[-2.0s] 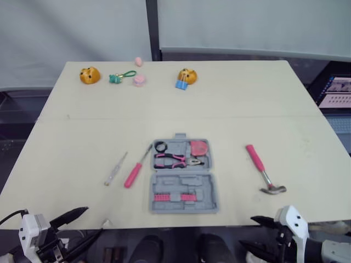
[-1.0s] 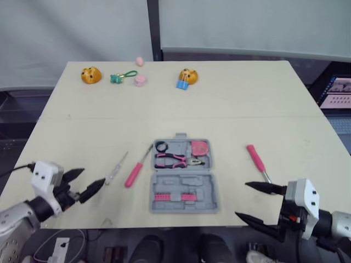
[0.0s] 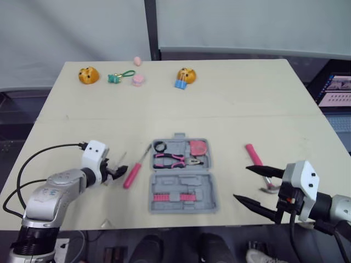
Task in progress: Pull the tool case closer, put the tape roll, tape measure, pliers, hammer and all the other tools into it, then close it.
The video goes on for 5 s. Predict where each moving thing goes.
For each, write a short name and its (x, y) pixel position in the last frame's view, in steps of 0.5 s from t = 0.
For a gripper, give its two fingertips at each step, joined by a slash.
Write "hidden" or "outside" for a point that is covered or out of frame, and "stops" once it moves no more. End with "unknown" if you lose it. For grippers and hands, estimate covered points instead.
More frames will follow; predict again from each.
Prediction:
clear tester screwdriver: (115, 170) (115, 170) (115, 170) (114, 170) (112, 165) (125, 161) (156, 164) (174, 168) (178, 173) (180, 175) (180, 176)
left gripper: (109, 170)/(127, 167) (111, 170)/(130, 168) (112, 171)/(129, 169) (110, 171)/(122, 168) (114, 165)/(118, 164) (130, 159)/(133, 163) (157, 162)/(160, 167) (175, 167)/(176, 171) (178, 172)/(180, 176) (180, 173)/(182, 178) (181, 174)/(183, 179)
right gripper: (246, 167)/(233, 195) (248, 168)/(235, 195) (250, 168)/(236, 195) (251, 166)/(237, 193) (254, 166)/(239, 193) (257, 167)/(243, 193) (257, 170)/(243, 196) (256, 175)/(242, 201) (255, 177)/(241, 203) (254, 180)/(240, 207) (255, 180)/(240, 207)

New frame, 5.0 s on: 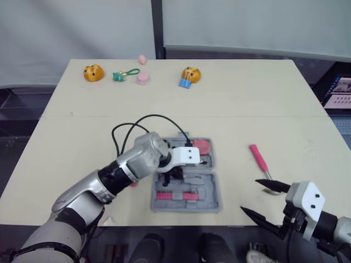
left gripper: (181, 174)/(183, 179) (181, 173)/(183, 178) (181, 172)/(183, 177) (180, 172)/(182, 176) (180, 168)/(182, 172) (181, 165)/(182, 168) (181, 163)/(182, 165) (181, 164)/(183, 166) (182, 166)/(183, 168) (183, 168)/(184, 170) (183, 169)/(184, 171)

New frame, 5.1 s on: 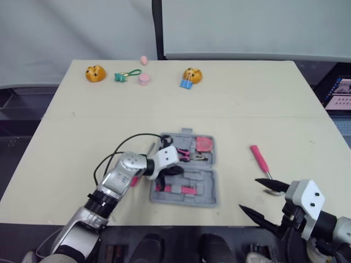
left gripper: (183, 169)/(184, 172) (183, 169)/(184, 172) (184, 170)/(185, 173) (159, 172)/(162, 177) (118, 173)/(124, 184) (92, 193)/(107, 213) (94, 190)/(109, 211) (132, 178)/(139, 211) (133, 182)/(139, 217) (136, 185)/(142, 219) (137, 188)/(144, 223)
right gripper: (254, 179)/(239, 205) (255, 179)/(239, 204) (255, 179)/(240, 204) (252, 178)/(237, 204) (247, 176)/(234, 202) (245, 193)/(232, 220) (247, 192)/(234, 218) (265, 190)/(251, 212) (293, 175)/(272, 188) (290, 175)/(269, 183) (282, 176)/(262, 182)

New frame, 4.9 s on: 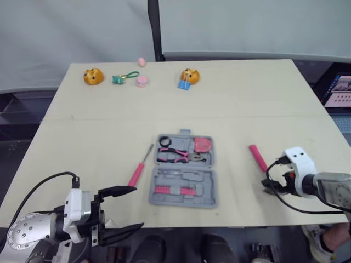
pink-handled hammer: (265, 172) (265, 172) (265, 172) (264, 172) (264, 172) (264, 172) (263, 172) (263, 172) (258, 169) (239, 169) (216, 178)
left gripper: (137, 188)/(144, 224) (136, 187)/(144, 221) (137, 187)/(144, 221) (138, 187)/(145, 221) (139, 188)/(146, 222) (139, 188)/(146, 222) (139, 188)/(146, 222) (138, 188)/(146, 221) (130, 184)/(139, 215) (111, 182)/(119, 212) (101, 189)/(106, 220)
right gripper: (282, 175)/(262, 182) (281, 181)/(262, 185) (275, 184)/(261, 186) (272, 186)/(263, 187) (274, 186)/(267, 186) (274, 187)/(269, 188) (273, 185)/(268, 187) (273, 184)/(268, 187) (271, 179)/(266, 182) (258, 175)/(254, 178) (236, 178)/(234, 182)

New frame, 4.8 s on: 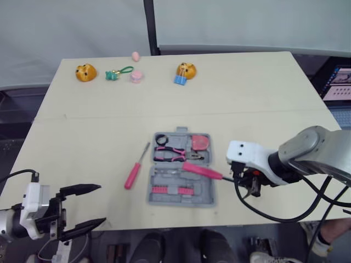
clear tester screwdriver: (173, 172) (171, 172) (170, 172) (167, 172) stops
pink-handled hammer: (222, 177) (207, 180) (189, 180) (180, 179) (175, 179) stops
grey tool case: (182, 169) (179, 169) (178, 169) (176, 169) stops
left gripper: (101, 186)/(106, 218) (100, 192)/(106, 224) (102, 195)/(108, 226) (102, 196)/(108, 227) (100, 195)/(107, 226) (99, 194)/(107, 224) (99, 192)/(107, 222) (100, 189)/(108, 218) (101, 185)/(109, 214) (103, 182)/(110, 212) (104, 182)/(111, 212)
right gripper: (243, 178)/(240, 182) (227, 178)/(225, 182) (207, 177)/(207, 182) (197, 175)/(197, 181) (192, 175)/(192, 181) (191, 176)/(191, 182) (186, 175)/(186, 179) (177, 171)/(177, 174) (168, 167)/(168, 169) (171, 174)/(171, 176) (171, 176)/(171, 178)

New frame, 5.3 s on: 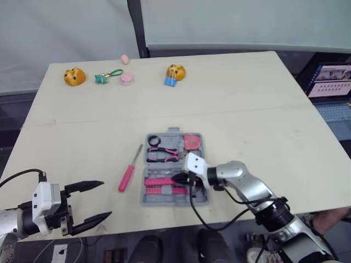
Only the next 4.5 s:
clear tester screwdriver: (166, 172) (166, 172) (167, 173) (166, 174) (165, 176) (165, 177) (166, 177) (168, 177) (171, 176) (173, 176)
pink-handled hammer: (175, 181) (175, 181) (176, 181) (175, 183) (174, 184) (174, 185) (175, 186) (177, 186) (179, 185) (181, 185)
grey tool case: (174, 169) (175, 169) (175, 171) (174, 172) (173, 173) (172, 174) (174, 174) (176, 174) (178, 174) (181, 173)
left gripper: (104, 182)/(112, 212) (104, 184)/(112, 214) (104, 185)/(111, 215) (104, 185)/(111, 214) (103, 185)/(110, 214) (102, 185)/(110, 214) (104, 178)/(113, 206) (101, 178)/(112, 203) (93, 184)/(108, 204) (86, 189)/(103, 206)
right gripper: (171, 178)/(171, 180) (172, 179)/(172, 181) (172, 180)/(172, 182) (171, 181)/(171, 183) (170, 182)/(170, 184) (170, 184)/(170, 186) (179, 179)/(180, 181) (199, 177)/(198, 184) (222, 181)/(217, 196) (244, 185)/(237, 208)

